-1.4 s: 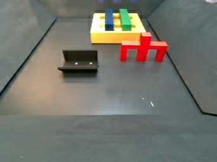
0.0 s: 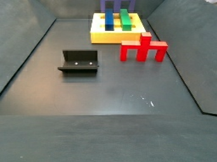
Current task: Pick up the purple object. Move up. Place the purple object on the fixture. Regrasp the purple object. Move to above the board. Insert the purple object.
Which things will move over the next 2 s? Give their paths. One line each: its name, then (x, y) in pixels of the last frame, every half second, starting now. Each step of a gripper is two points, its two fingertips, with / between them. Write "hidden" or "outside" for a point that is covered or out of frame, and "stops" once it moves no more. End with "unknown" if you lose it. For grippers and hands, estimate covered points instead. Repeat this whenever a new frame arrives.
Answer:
purple three-legged block: (117, 3) (117, 5) (117, 7) stops
gripper: outside (113, 0)/(121, 0) stops

